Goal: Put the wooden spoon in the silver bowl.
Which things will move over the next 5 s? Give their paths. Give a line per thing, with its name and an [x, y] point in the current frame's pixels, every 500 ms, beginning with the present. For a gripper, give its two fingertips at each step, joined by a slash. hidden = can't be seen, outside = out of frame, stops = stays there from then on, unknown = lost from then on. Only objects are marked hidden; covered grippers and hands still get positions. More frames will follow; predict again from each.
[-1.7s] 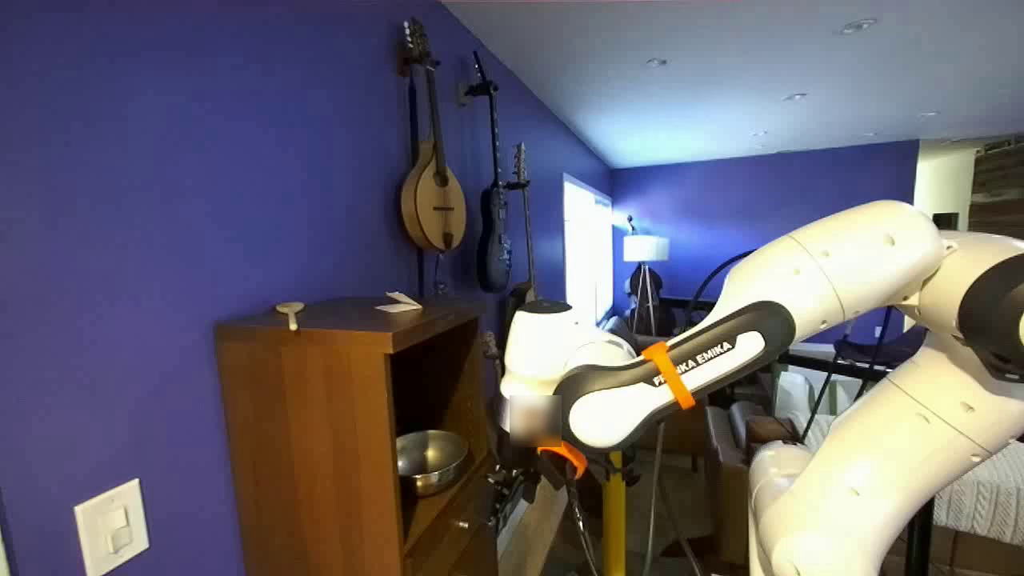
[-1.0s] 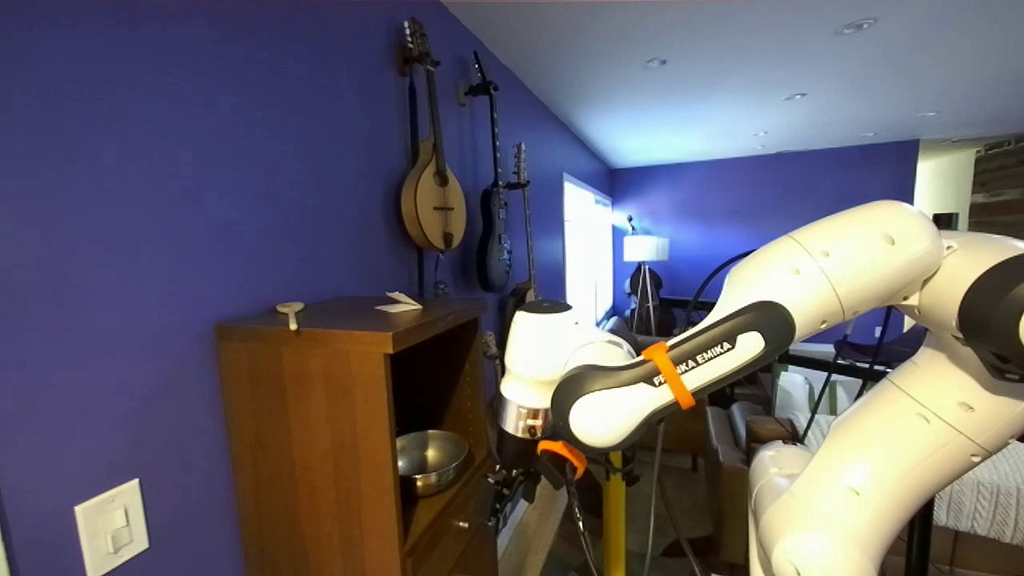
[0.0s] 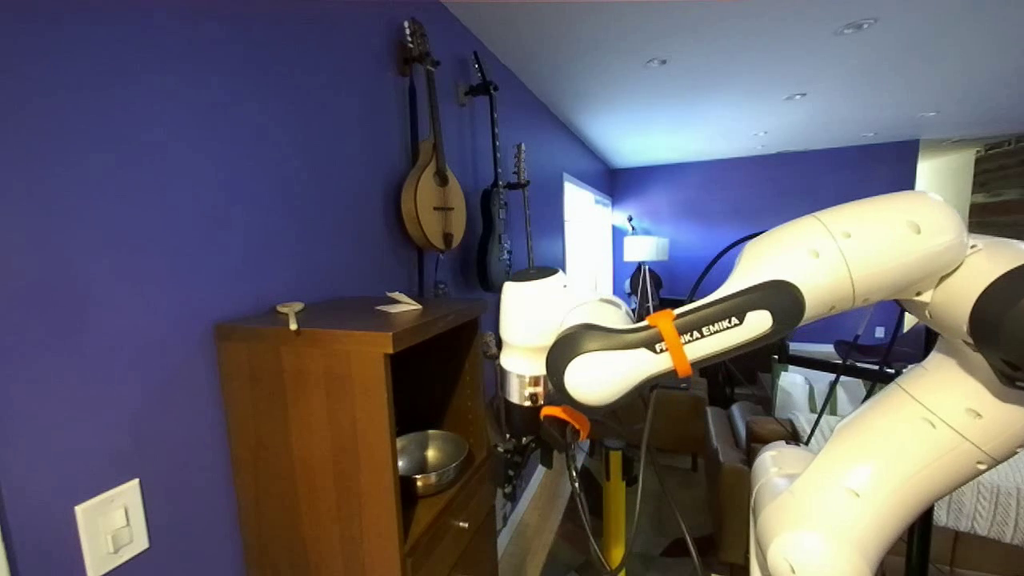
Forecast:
gripper: [545, 464]/[510, 495] [556, 387]/[516, 411] [521, 331]/[469, 340] [457, 296]/[396, 297] [441, 291]/[380, 291] [433, 279]/[373, 284] [392, 273]/[334, 285] [362, 283]/[304, 294] [351, 295]/[294, 303] [346, 301]/[293, 308] [341, 310]/[288, 314]

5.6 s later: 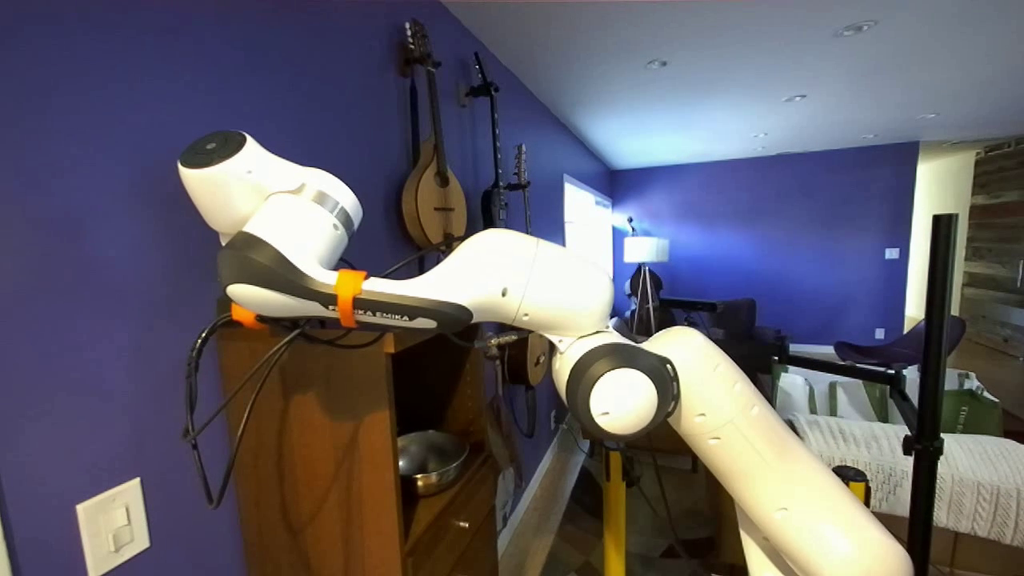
wooden spoon: hidden hidden hidden hidden hidden [352, 200] [387, 232] [436, 275] [492, 320] [532, 360] [538, 374]
gripper: [325, 317]/[302, 320] [320, 317]/[313, 318] [334, 305]/[327, 306] [334, 267]/[325, 268] [354, 205]/[345, 205] [412, 167]/[403, 167] [447, 169]/[438, 169] [475, 230]/[466, 232] [518, 279]/[508, 283] [551, 328]/[541, 333] [557, 355]/[547, 359]

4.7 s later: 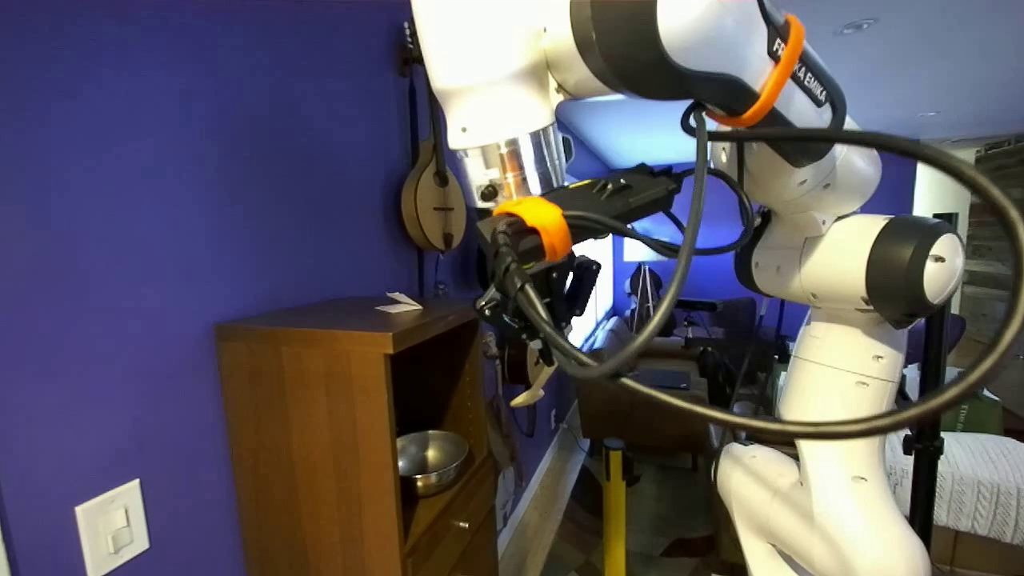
wooden spoon: [541, 373] [536, 374] [512, 391] [481, 417] [463, 442] [456, 451] [452, 450] [450, 448] [433, 443] [421, 448] [417, 455]
gripper: [556, 350]/[546, 355] [556, 354]/[546, 358] [549, 358]/[539, 362] [493, 397]/[484, 401] [492, 424]/[485, 428] [498, 435]/[491, 438] [494, 436]/[487, 439] [494, 437]/[487, 440] [470, 436]/[464, 438] [461, 447]/[455, 450] [454, 456]/[448, 459]

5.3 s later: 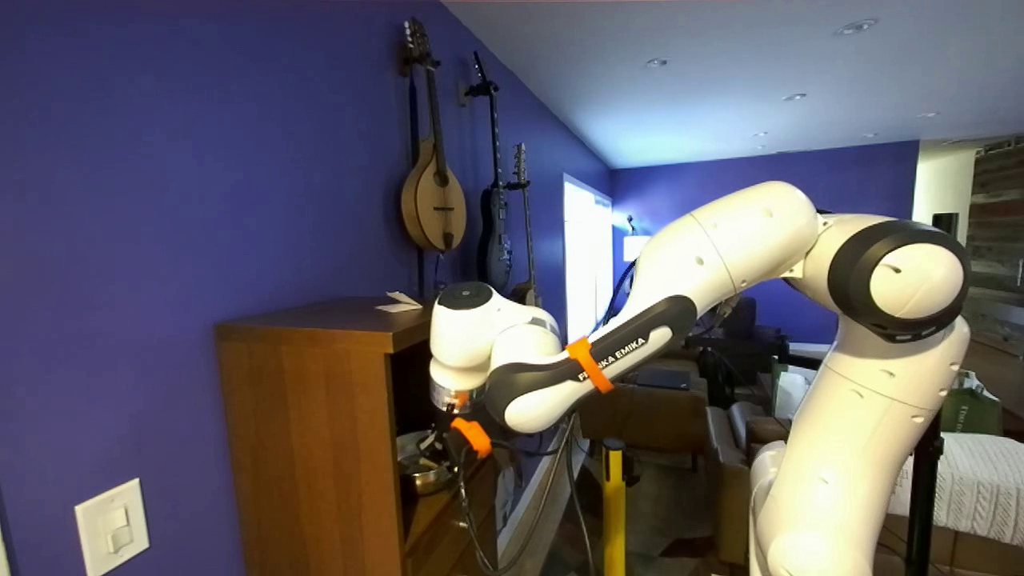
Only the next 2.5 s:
gripper: [457, 461]/[451, 464] [461, 462]/[451, 468] [473, 455]/[440, 472] [473, 444]/[431, 463] [470, 434]/[431, 451] [513, 417]/[484, 435]

